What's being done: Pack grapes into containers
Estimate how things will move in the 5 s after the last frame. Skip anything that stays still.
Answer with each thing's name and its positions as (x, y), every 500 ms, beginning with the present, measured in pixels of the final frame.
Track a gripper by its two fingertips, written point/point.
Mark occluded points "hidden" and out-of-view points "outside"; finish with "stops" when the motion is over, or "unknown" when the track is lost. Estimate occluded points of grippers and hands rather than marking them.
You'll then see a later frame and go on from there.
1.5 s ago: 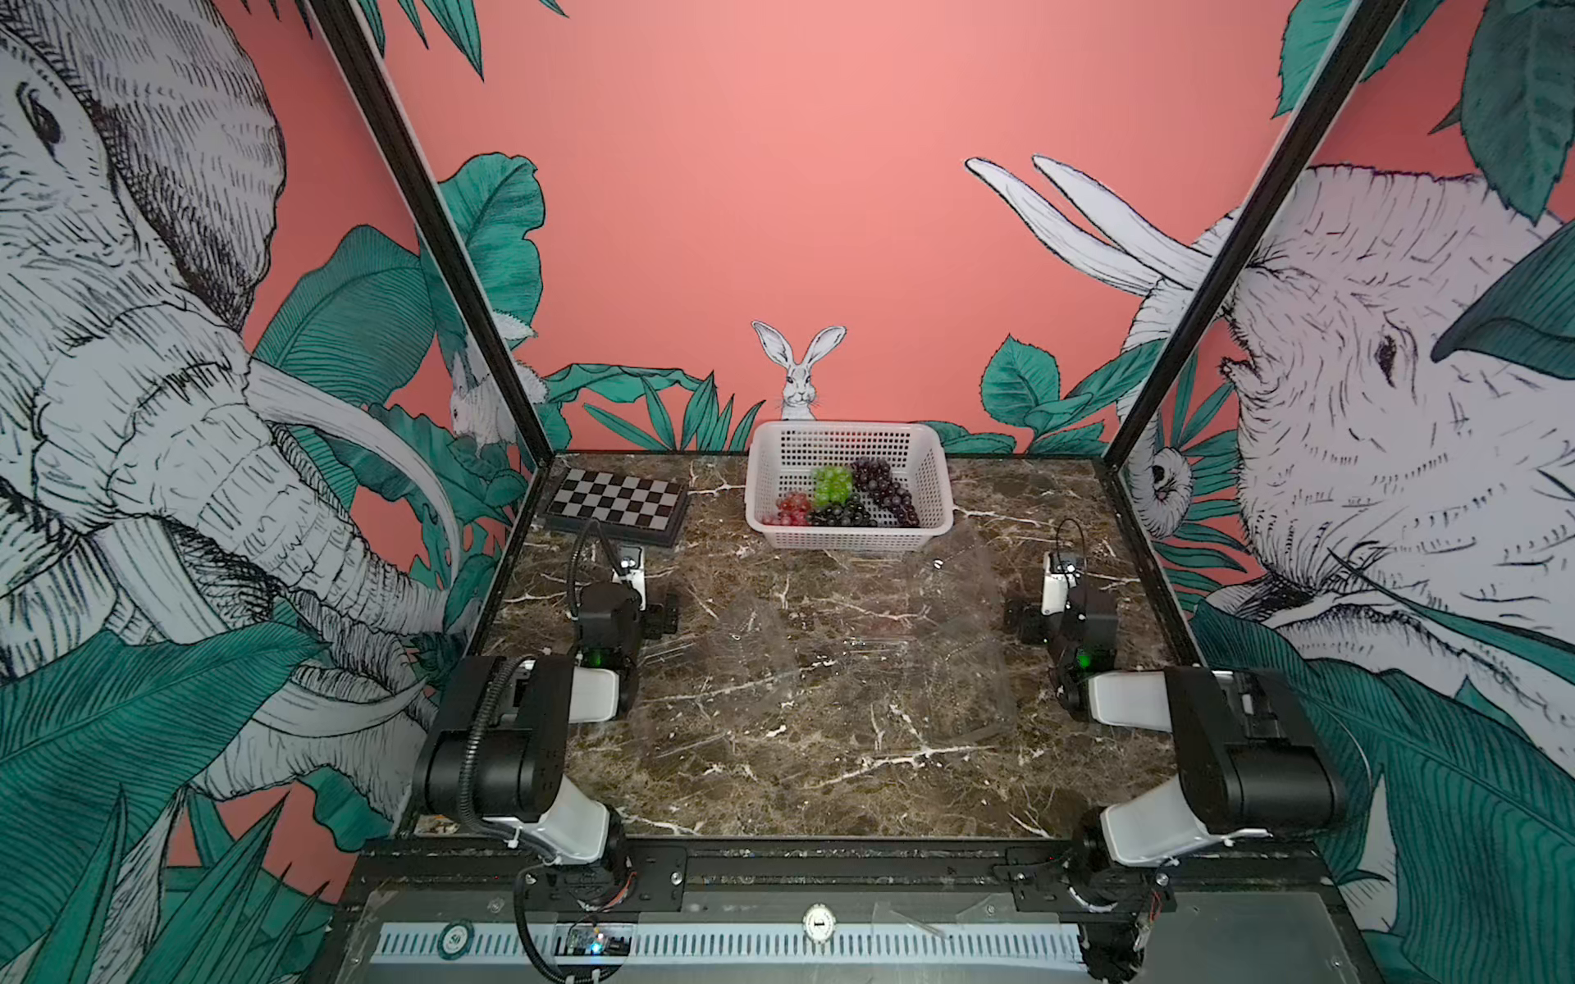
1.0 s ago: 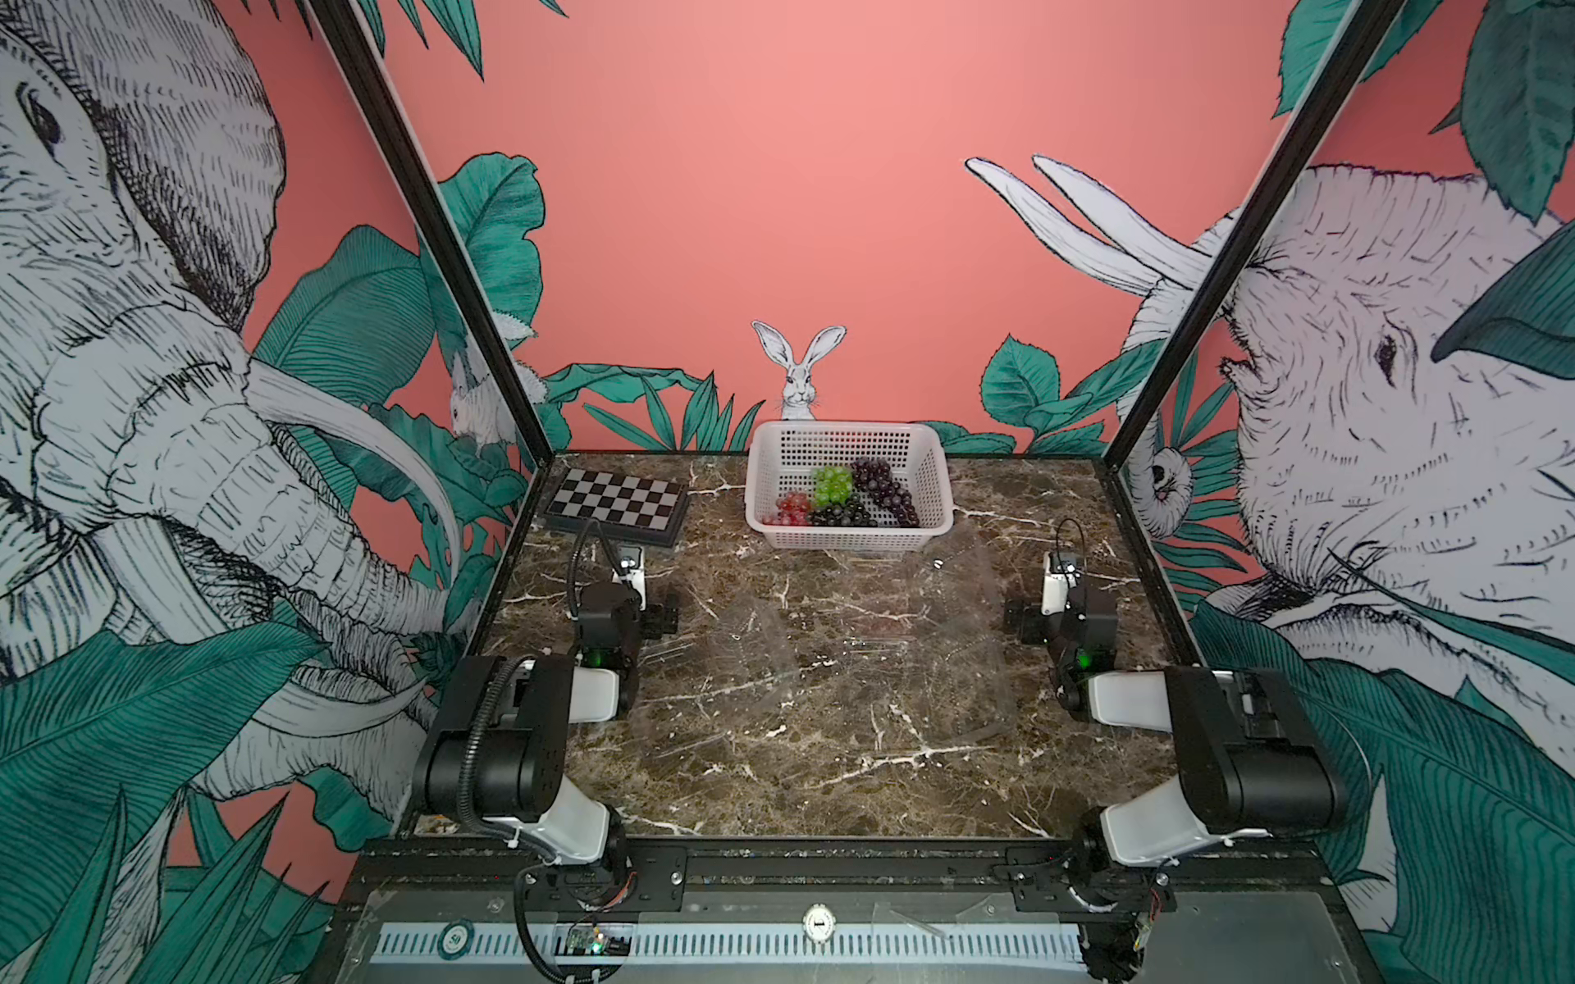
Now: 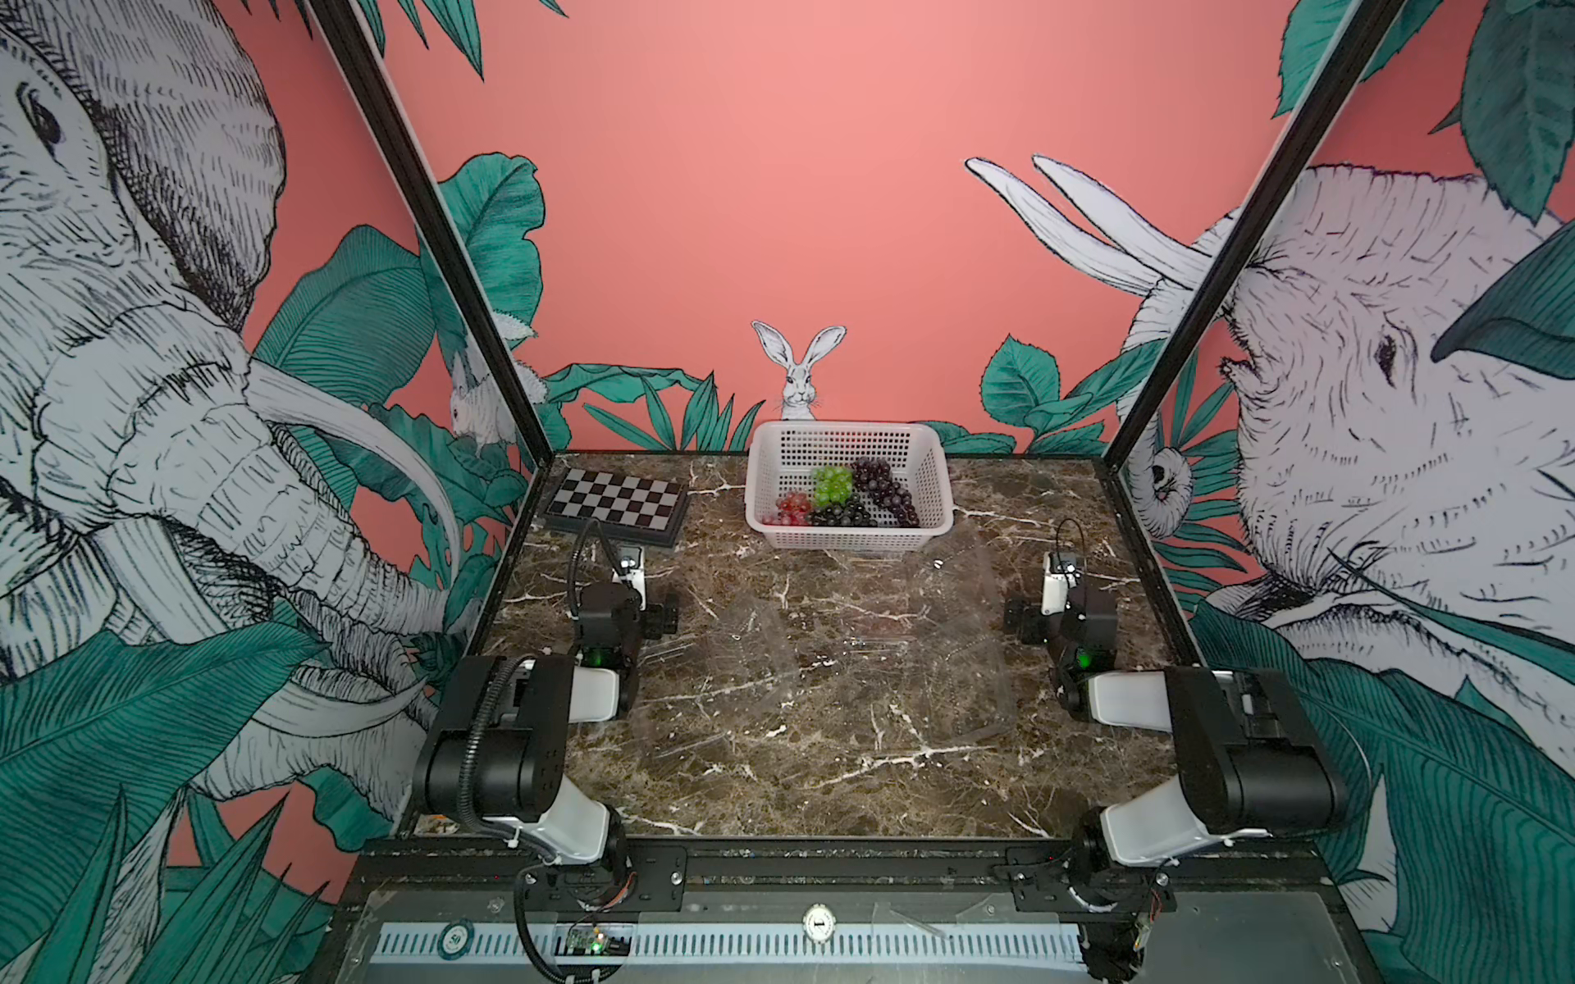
robot's left gripper: (611, 583)/(668, 587) (577, 547)/(636, 525) (653, 527)/(696, 498) (701, 528)/(751, 509) (705, 537)/(753, 517) (712, 545)/(760, 525) (708, 559)/(759, 541) (717, 591)/(769, 575) (729, 591)/(781, 580) (721, 569)/(776, 565) (686, 610)/(742, 593)
robot's right gripper: (1008, 591)/(1064, 591) (1069, 562)/(1128, 588) (1030, 526)/(1087, 549) (948, 501)/(997, 507) (925, 495)/(961, 498) (934, 500)/(965, 500) (948, 508)/(980, 509) (948, 501)/(994, 505) (938, 523)/(991, 529) (923, 522)/(976, 526) (832, 565)/(877, 551)

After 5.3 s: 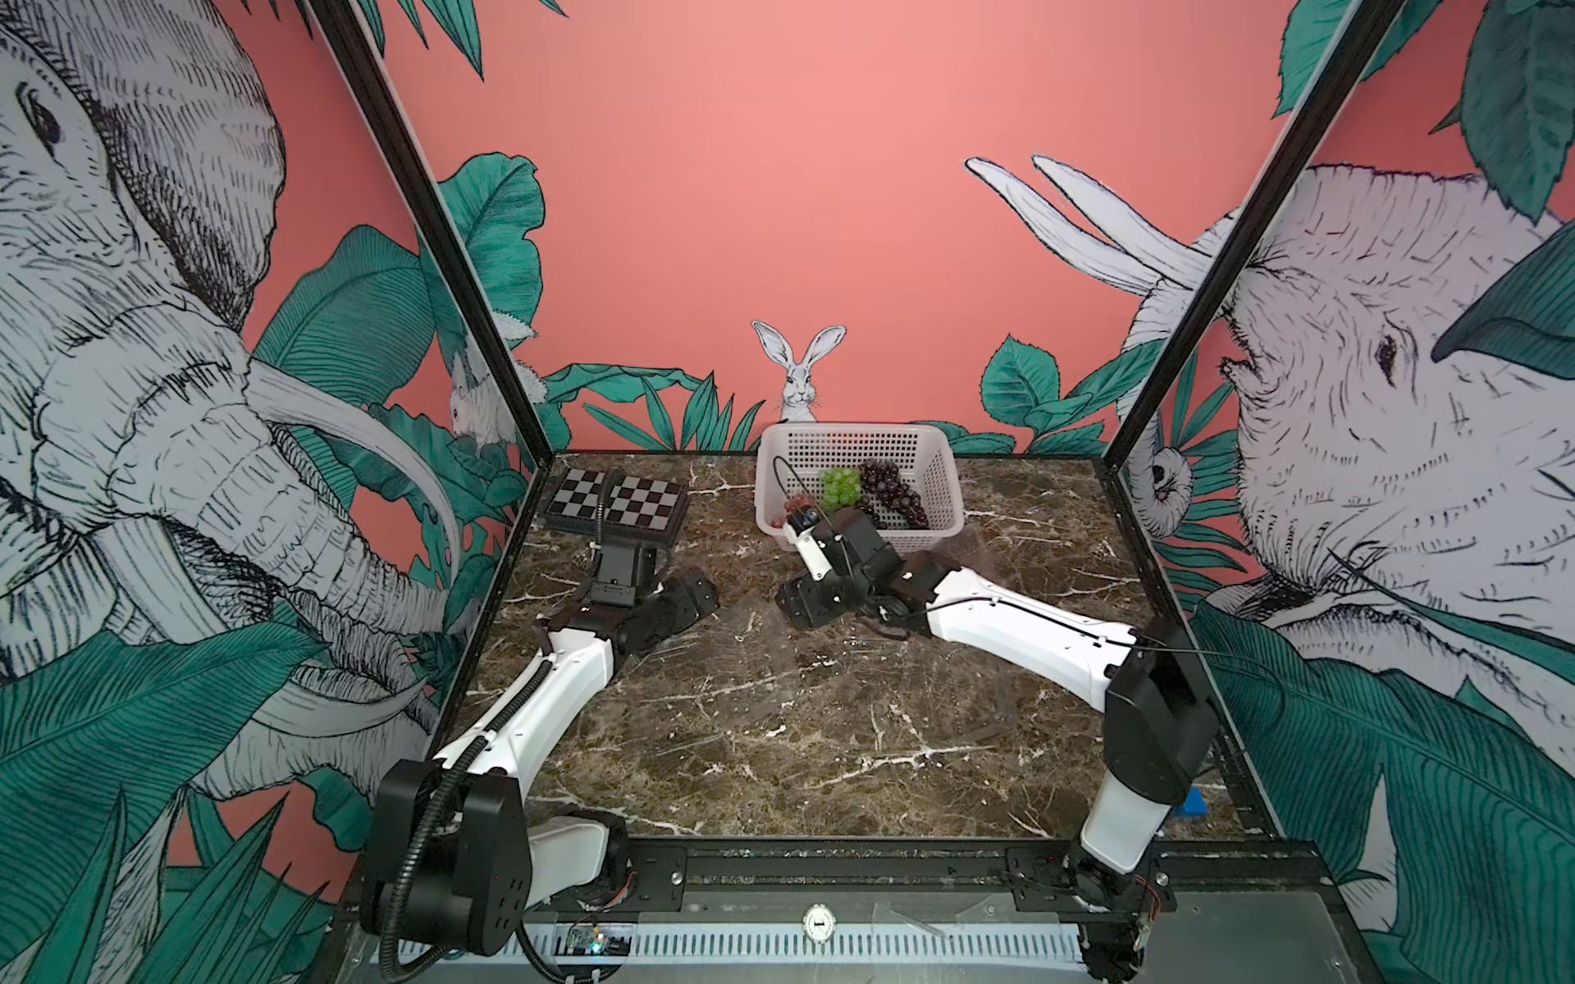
clear clamshell container: (714, 676) (709, 676) (684, 664) (664, 646) (645, 627) (624, 621) stops
clear clamshell container: (901, 598) (901, 598) (901, 598) (901, 598) (901, 598) (901, 598) (901, 598) (914, 598) (975, 595) (1027, 576) (1050, 559)
robot's left gripper: (670, 623)/(716, 591) (664, 623)/(702, 584) (654, 613)/(691, 574) (629, 597)/(665, 555) (621, 599)/(659, 558) (642, 569)/(677, 533) (715, 550)/(757, 526) (739, 555)/(782, 533) (761, 558)/(803, 537) stops
robot's right gripper: (776, 602)/(814, 583) (753, 632)/(776, 621) (733, 608)/(735, 608) (698, 570)/(700, 570) (676, 569)/(697, 575) (721, 521)/(778, 519) (939, 563)/(992, 569) (992, 576)/(1013, 580) (1058, 603)/(1058, 603) (1108, 615)/(1108, 615) (1095, 584)/(1101, 593)

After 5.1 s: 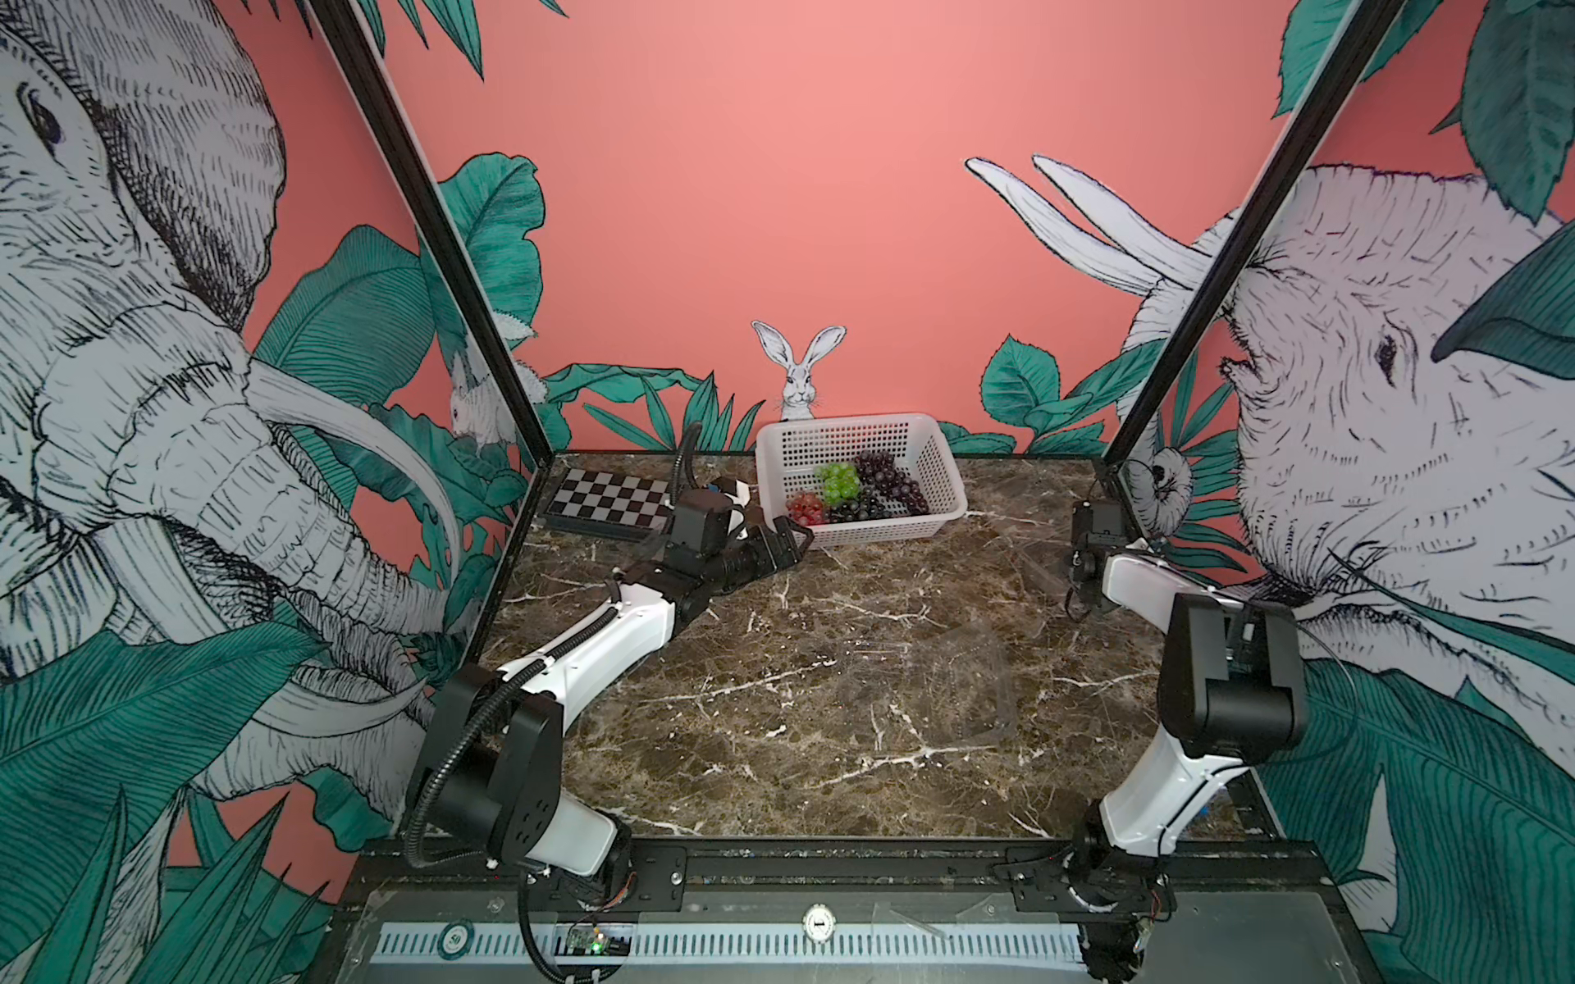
clear clamshell container: (1053, 556) (1040, 539) (1024, 517) stops
robot's right gripper: (1090, 574)/(1100, 590) (1031, 529)/(1073, 568) (945, 483)/(992, 500) (987, 505)/(1037, 522) (969, 487)/(1017, 505) (936, 484)/(968, 494) (942, 497)/(953, 500) (947, 514)/(953, 515) (962, 523)/(997, 529) (980, 622)/(1012, 626) (961, 647)/(975, 650)

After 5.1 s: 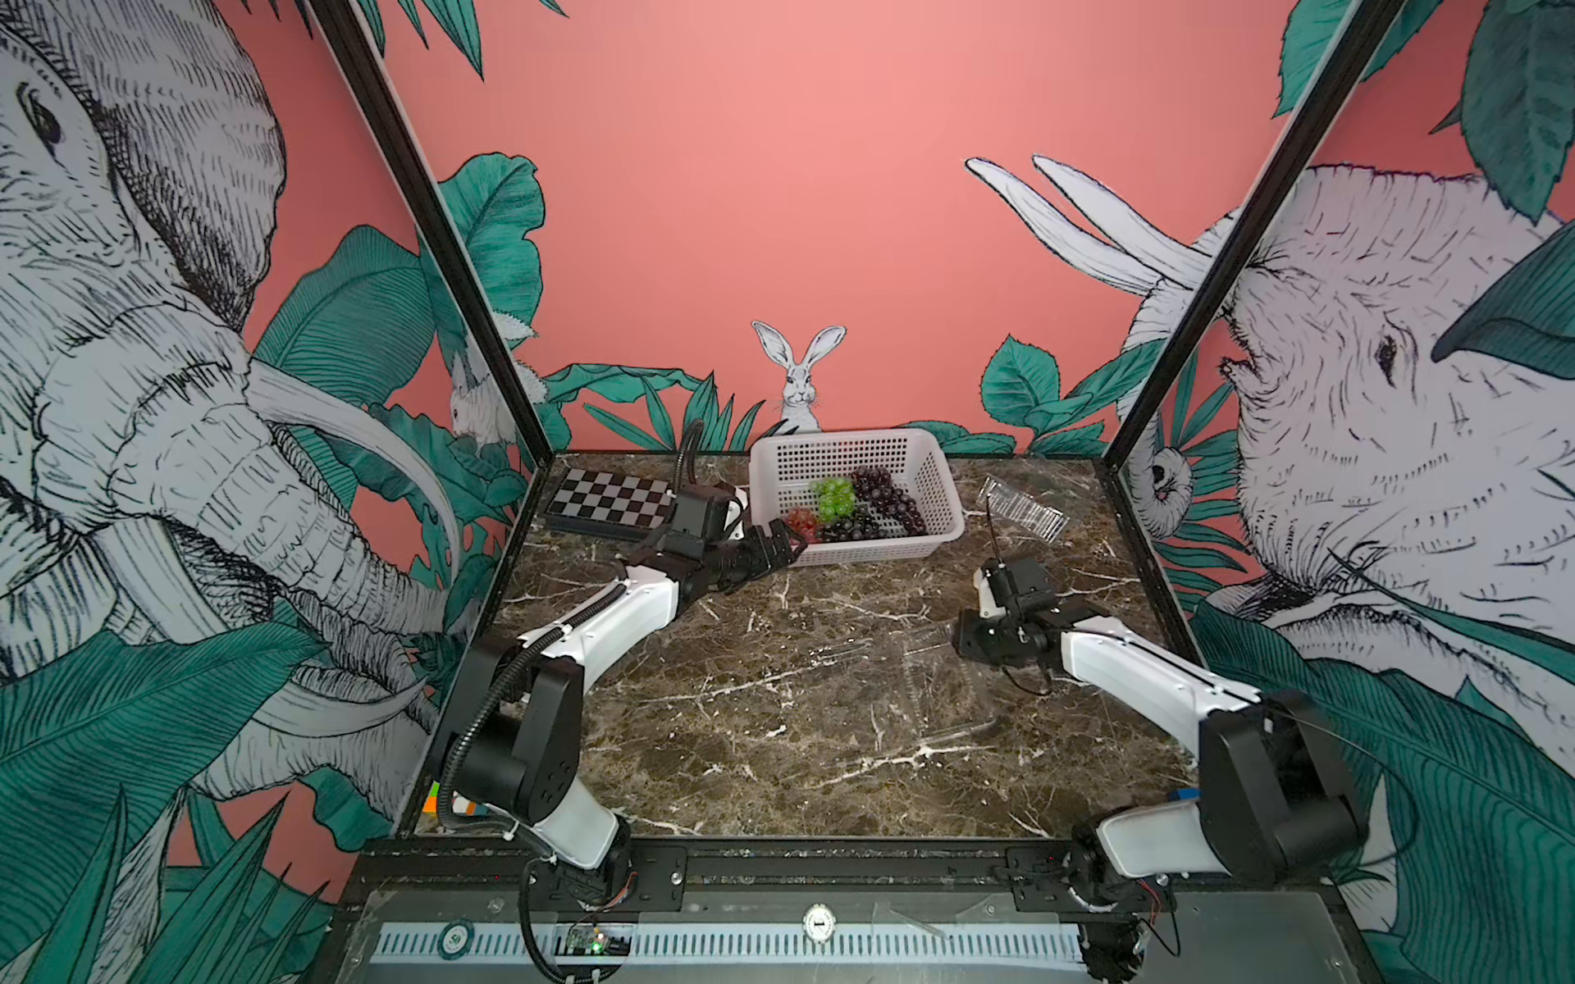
black grape bunch: (851, 526) (849, 524) (849, 524) (849, 524) (849, 524) (849, 524) (849, 524) (849, 524) (857, 516) (873, 510) (877, 557)
clear clamshell container: (911, 681) (859, 634) (847, 623) stops
robot's left gripper: (763, 566)/(805, 543) (755, 565)/(799, 544) (756, 561)/(801, 541) (766, 552)/(808, 531) (779, 539)/(819, 518) (782, 539)/(820, 517) (781, 539)/(820, 517) (781, 543)/(819, 521) (780, 544)/(819, 522) (777, 547)/(816, 525) (771, 557)/(811, 534)
robot's right gripper: (951, 642)/(961, 645) (899, 600)/(907, 604) (891, 581)/(916, 590) (893, 554)/(930, 561) (857, 491)/(891, 496) (840, 509)/(860, 511) (844, 509)/(859, 511) (852, 511)/(856, 511) (861, 489)/(864, 490) (878, 476)/(881, 476) (871, 535)/(874, 535)

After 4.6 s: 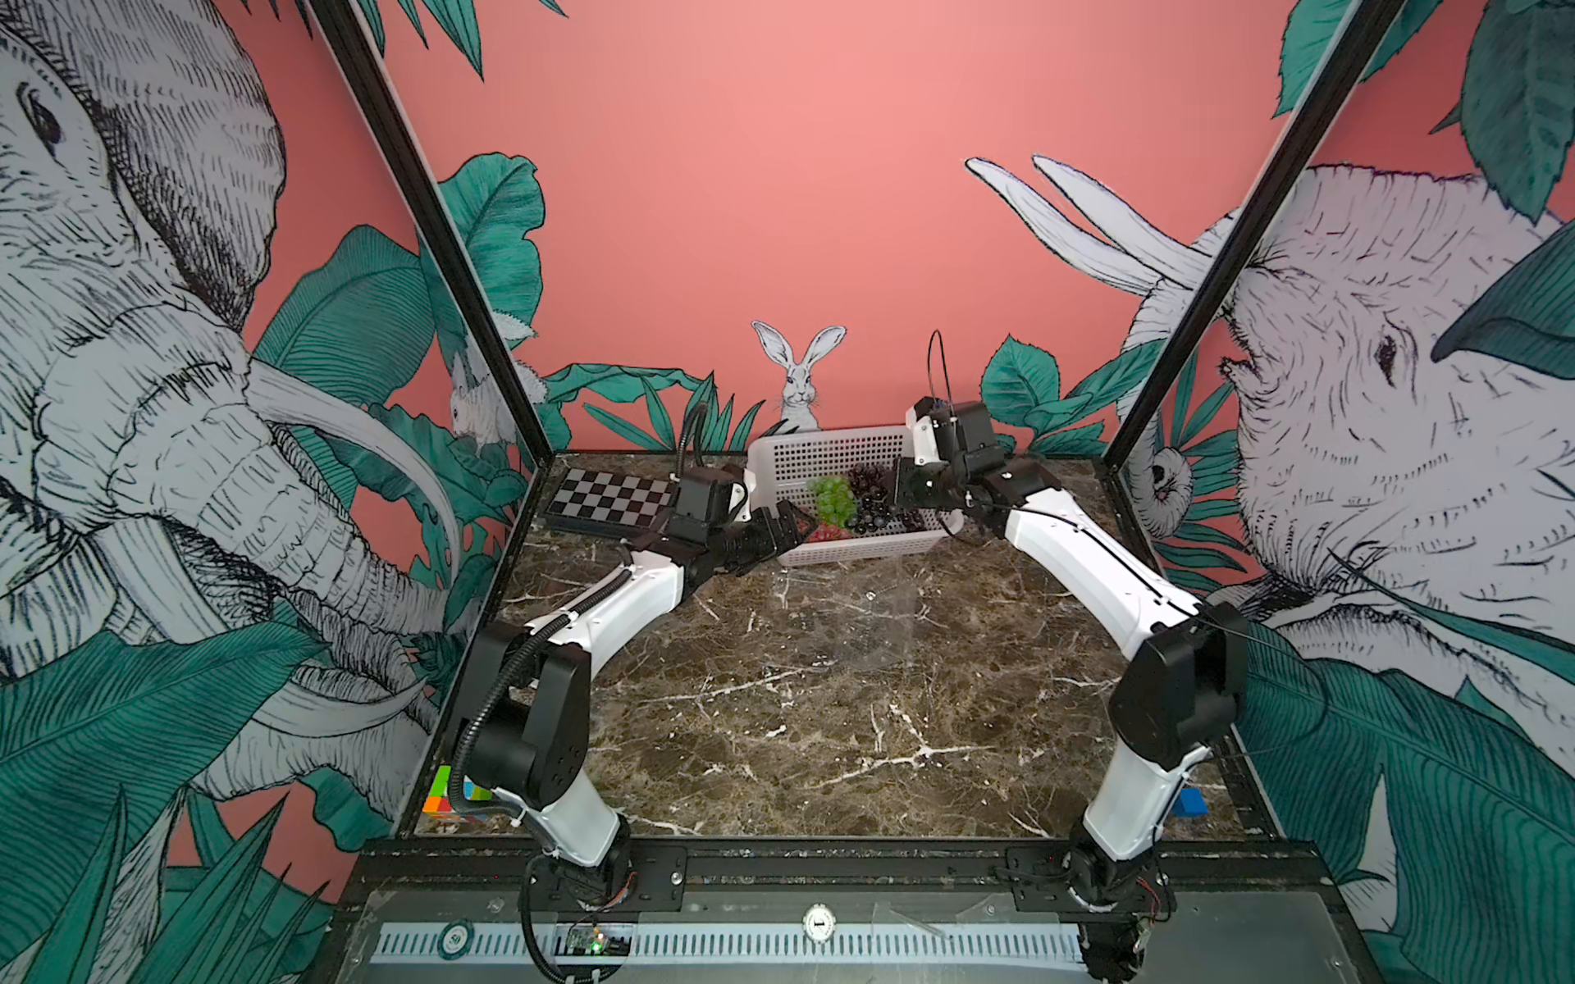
black grape bunch: (876, 509) (877, 569) (879, 630) (892, 636) (905, 642) stops
robot's left gripper: (775, 547)/(815, 525) (771, 560)/(811, 537) (770, 562)/(810, 539) (773, 564)/(813, 542) (781, 568)/(822, 546) (782, 564)/(823, 542) (798, 568)/(839, 548) (806, 558)/(846, 538) (795, 556)/(834, 534) (800, 544)/(840, 524) (807, 496)/(847, 476)
robot's right gripper: (881, 482)/(884, 483) (866, 550)/(869, 550) (878, 613)/(881, 612) (903, 642)/(908, 642) (906, 642)/(926, 641) (900, 623)/(933, 622) (916, 605)/(969, 607) (893, 614)/(941, 623) (896, 588)/(946, 594) (879, 498)/(930, 496) (861, 485)/(904, 481)

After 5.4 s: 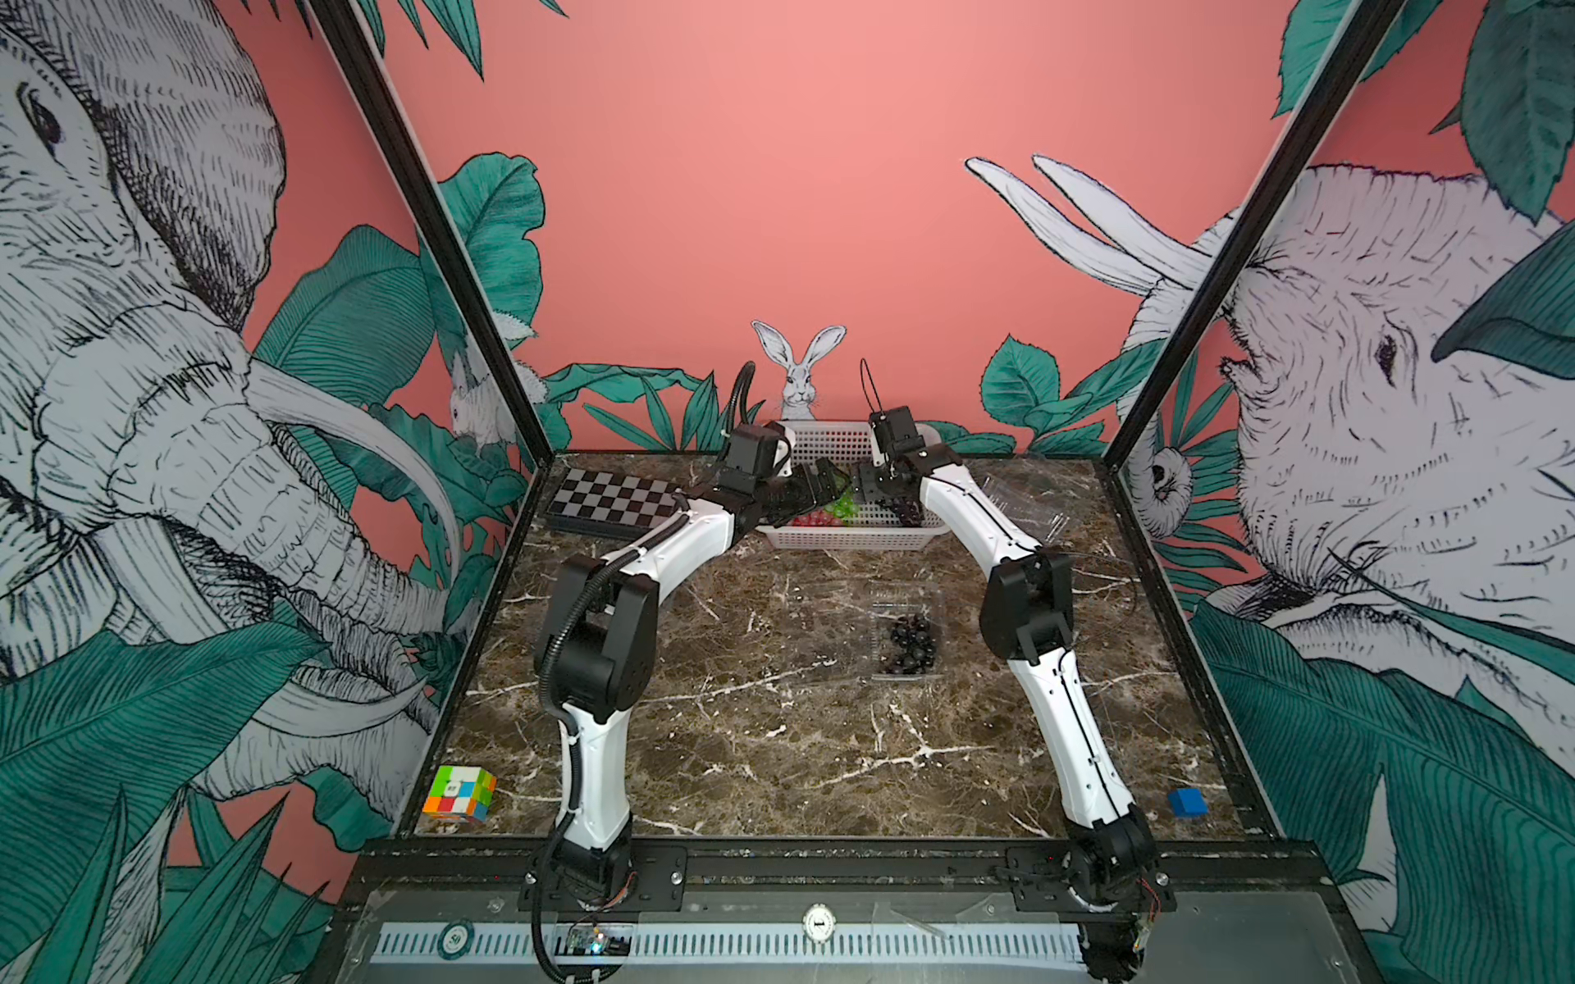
purple grape bunch: (888, 492) (888, 492) (888, 492) (888, 491) (888, 487) (893, 472) (901, 472) (903, 526) (891, 578) (886, 601) (882, 611)
robot's left gripper: (811, 501)/(851, 481) (814, 503)/(852, 483) (815, 505)/(853, 484) (814, 511)/(852, 489) (812, 513)/(851, 492) (813, 512)/(853, 492) (809, 515)/(850, 495) (801, 538)/(843, 518) stops
robot's right gripper: (856, 485)/(896, 479) (871, 485)/(899, 484) (875, 484)/(886, 484) (875, 485)/(878, 485) (877, 473)/(881, 473) (884, 457)/(888, 458) (896, 457)/(899, 457) (898, 514)/(901, 514) (888, 574)/(890, 573) (881, 584)/(884, 583) (880, 602)/(883, 601)

